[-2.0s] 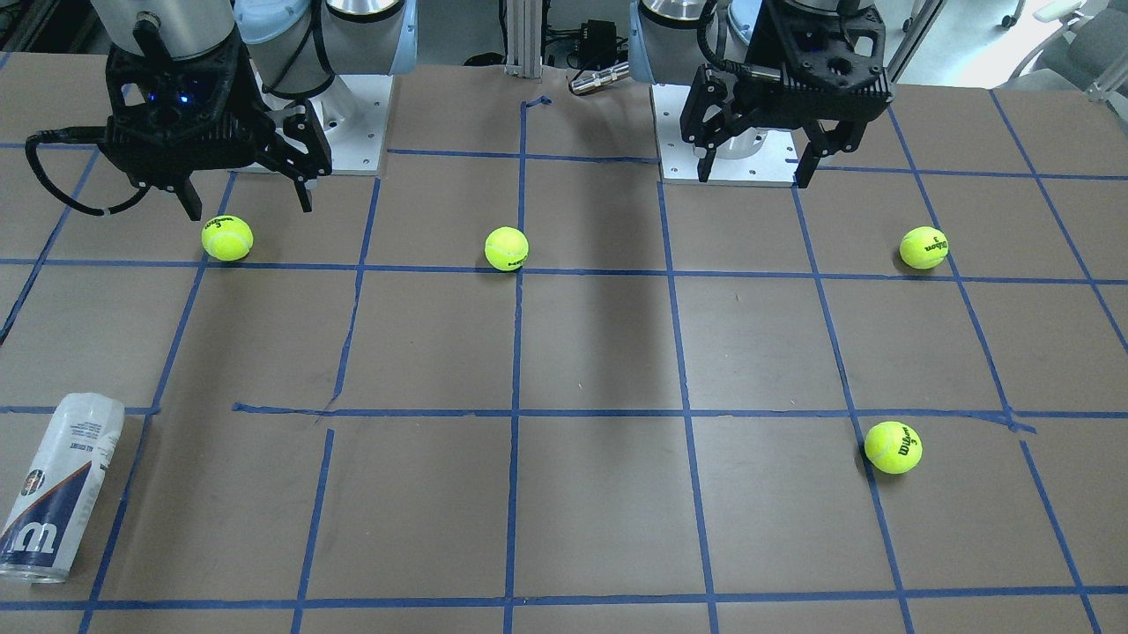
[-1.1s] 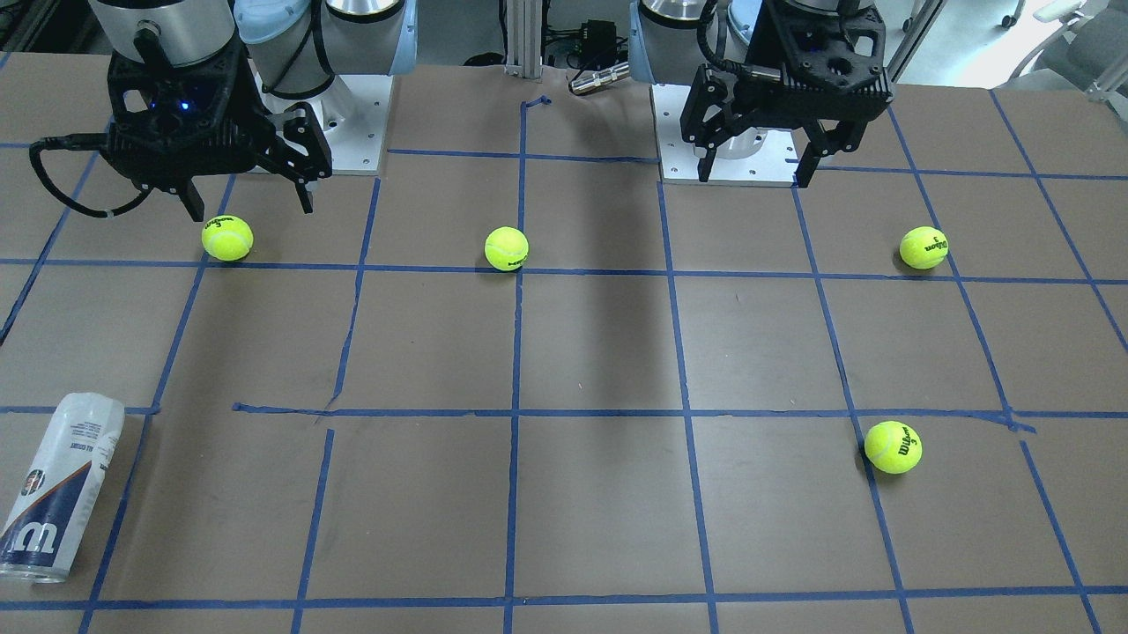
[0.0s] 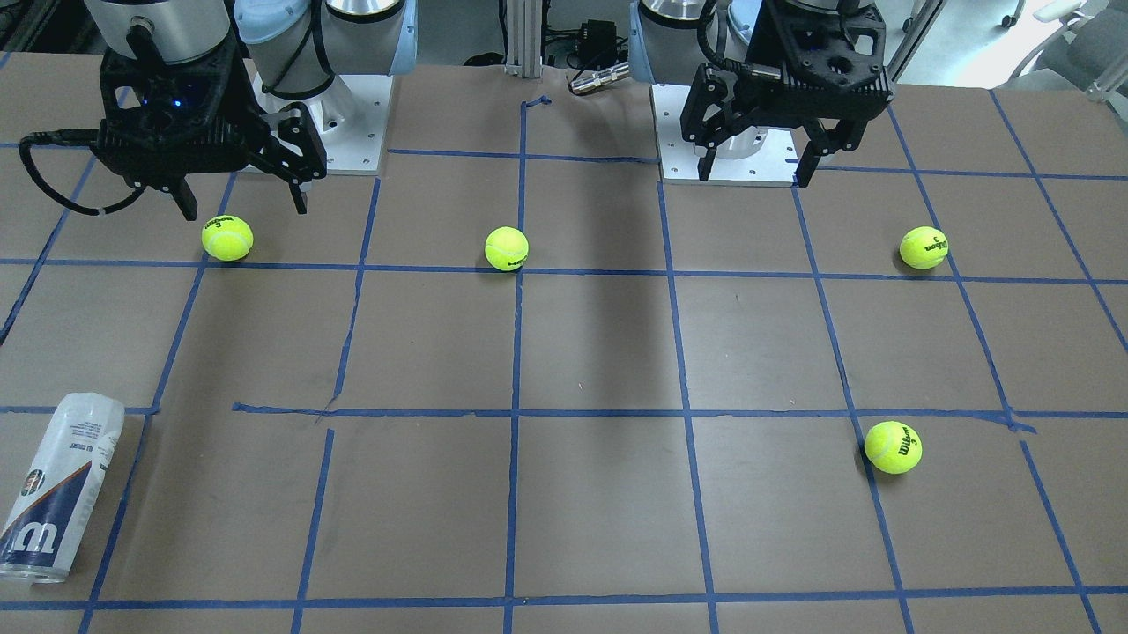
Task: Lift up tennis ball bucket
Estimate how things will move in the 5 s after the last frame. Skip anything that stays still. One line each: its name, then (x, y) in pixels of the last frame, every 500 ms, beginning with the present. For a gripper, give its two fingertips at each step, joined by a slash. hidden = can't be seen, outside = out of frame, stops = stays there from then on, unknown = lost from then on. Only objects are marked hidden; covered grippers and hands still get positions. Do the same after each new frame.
robot's right gripper: (300, 209)/(200, 215) (298, 207)/(197, 212) (298, 207)/(197, 213) (298, 208)/(197, 213) (298, 207)/(197, 213) (297, 206)/(197, 211) (297, 206)/(196, 212) (295, 207)/(193, 212) (245, 229)/(144, 228) (100, 370)/(5, 355) (17, 509)/outside

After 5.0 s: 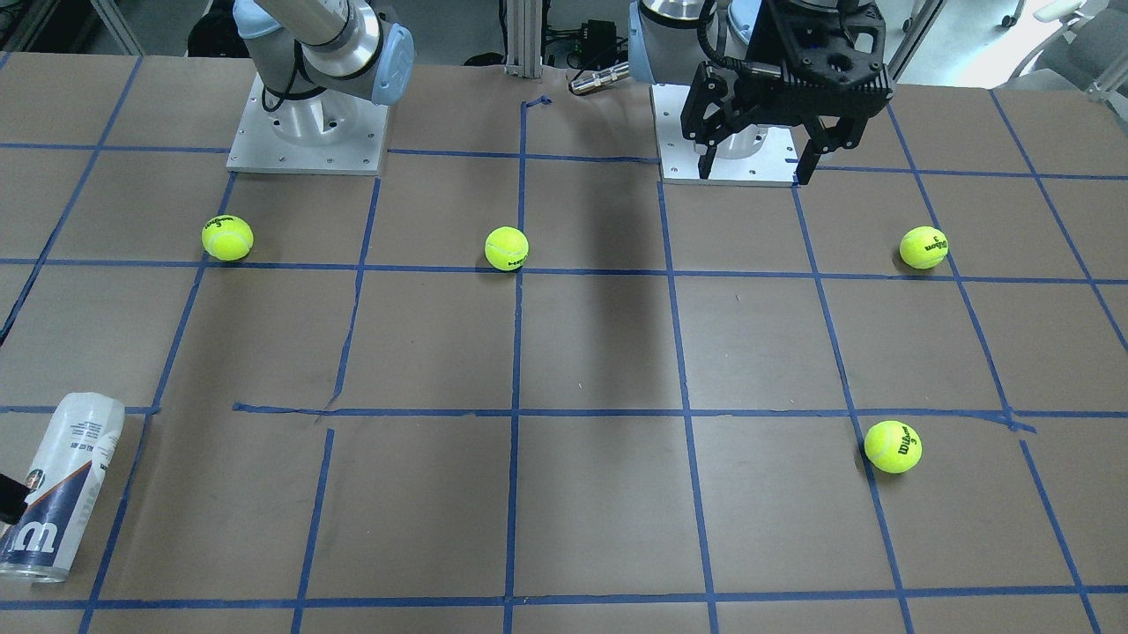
clear tennis ball can with white label: (62, 486) (62, 486) (62, 486) (61, 486) (59, 486) (73, 486) (130, 485) (203, 478) (277, 471) (363, 453) (427, 437)
robot's right gripper: (16, 512)/outside (34, 566)/outside (61, 568)/outside (81, 562)/(9, 558) (88, 552)/(30, 554) (85, 556)/(28, 562) (180, 539)/(122, 558) (287, 514)/(234, 546) (362, 492)/(318, 535) (454, 455)/(431, 503) (515, 416)/(508, 462)

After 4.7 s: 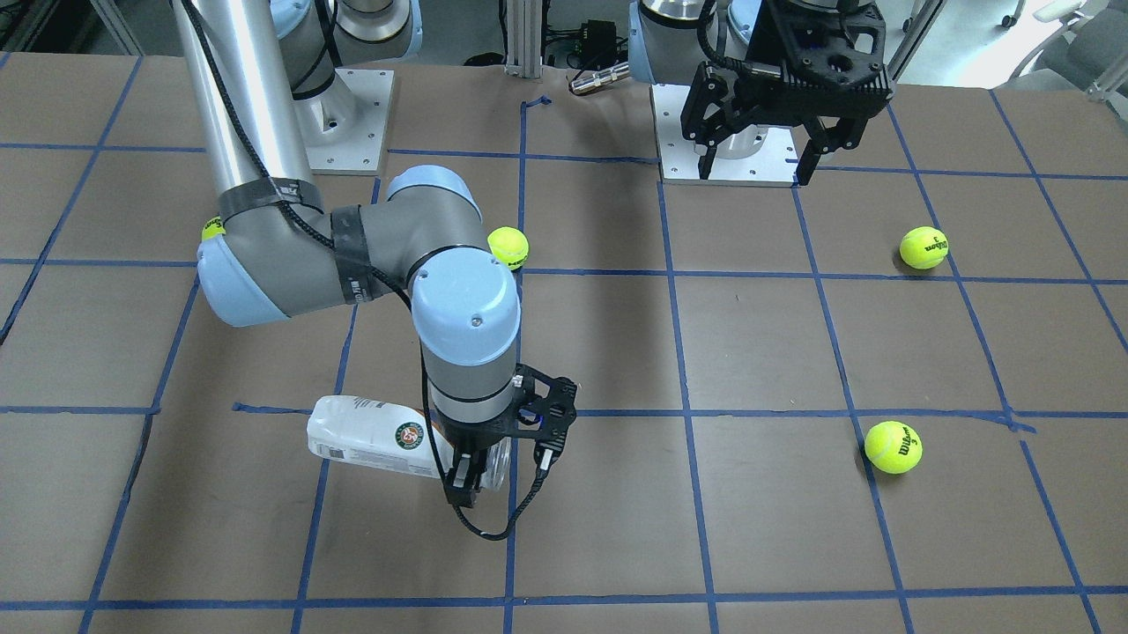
clear tennis ball can with white label: (409, 442) (444, 433) (478, 423) (508, 415) (521, 410) (528, 409) stops
robot's left gripper: (796, 182)/(706, 176) (795, 181)/(706, 175) (795, 180)/(706, 174) (794, 179)/(706, 174) (794, 179)/(706, 173) (795, 179)/(706, 174) (771, 201)/(687, 192) (720, 274)/(652, 263) (665, 366)/(611, 360) (640, 410)/(592, 404) (605, 405)/(566, 400)
robot's right gripper: (485, 438)/(469, 486) (530, 408)/(527, 453) (550, 400)/(552, 444) (571, 389)/(574, 432) (582, 377)/(586, 426) (585, 373)/(584, 436) (540, 401)/(526, 469) (427, 418)/(390, 493) (381, 404)/(334, 478) (363, 401)/(306, 474) (331, 343)/(248, 400)

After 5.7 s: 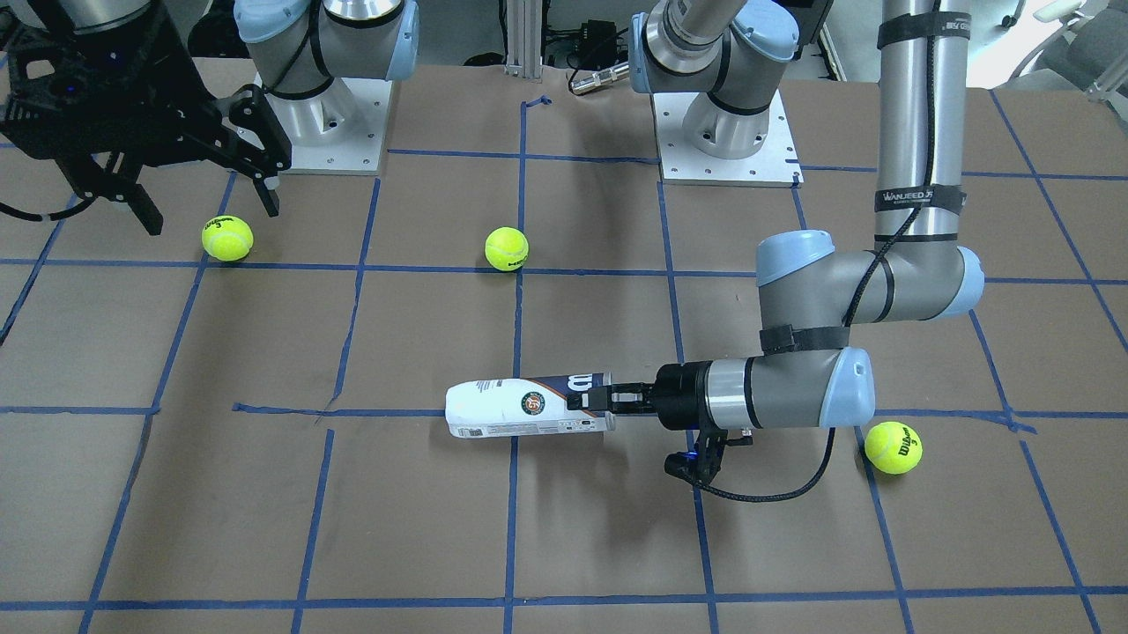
clear tennis ball can with white label: (527, 405) (533, 406) (569, 429) (624, 465) (629, 469) (607, 456) (602, 449) stops
robot's left gripper: (570, 402)/(563, 402) (559, 402)/(556, 402) (566, 398)/(563, 397) (617, 433)/(612, 433) (605, 448)/(600, 447) (577, 434)/(572, 433) (565, 428)/(559, 426) (587, 425)/(535, 411) (616, 385)/(526, 363) (658, 264)/(568, 245) (752, 186)/(662, 176)
robot's right gripper: (273, 213)/(166, 230) (270, 174)/(163, 187) (264, 173)/(156, 183) (263, 176)/(157, 186) (270, 181)/(166, 191) (276, 185)/(175, 190) (265, 184)/(162, 187) stops

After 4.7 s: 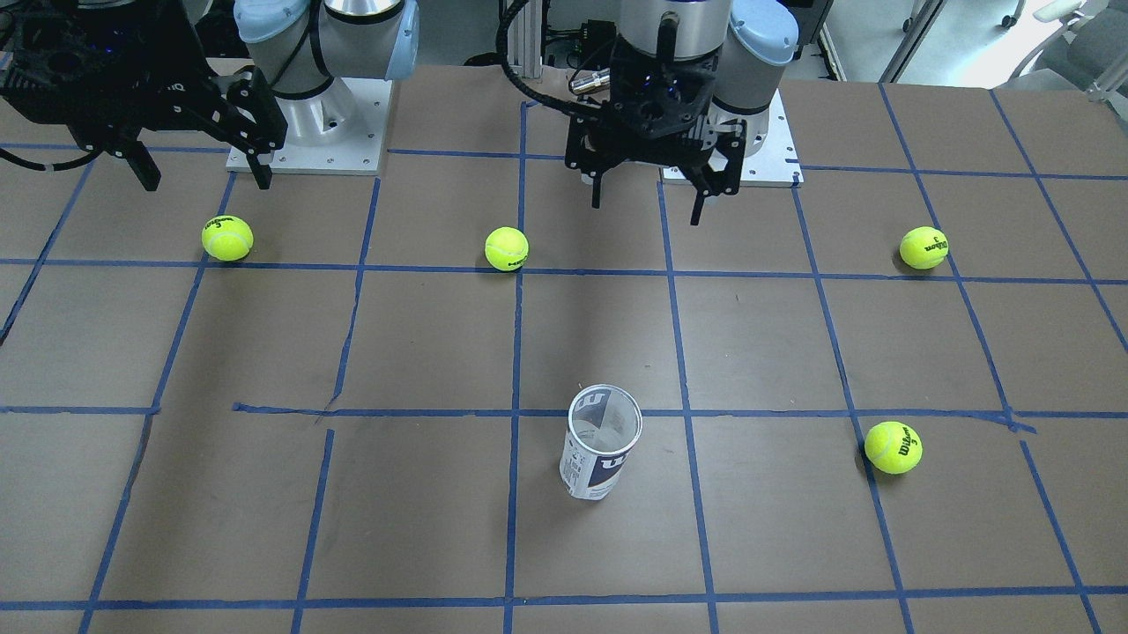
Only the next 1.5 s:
robot's left gripper: (690, 221)/(601, 205) (812, 183)/(720, 179) (845, 210)/(751, 207) (843, 211)/(750, 207)
robot's right gripper: (264, 186)/(161, 187) (258, 201)/(151, 203) (254, 209)/(144, 212) (257, 209)/(149, 212)

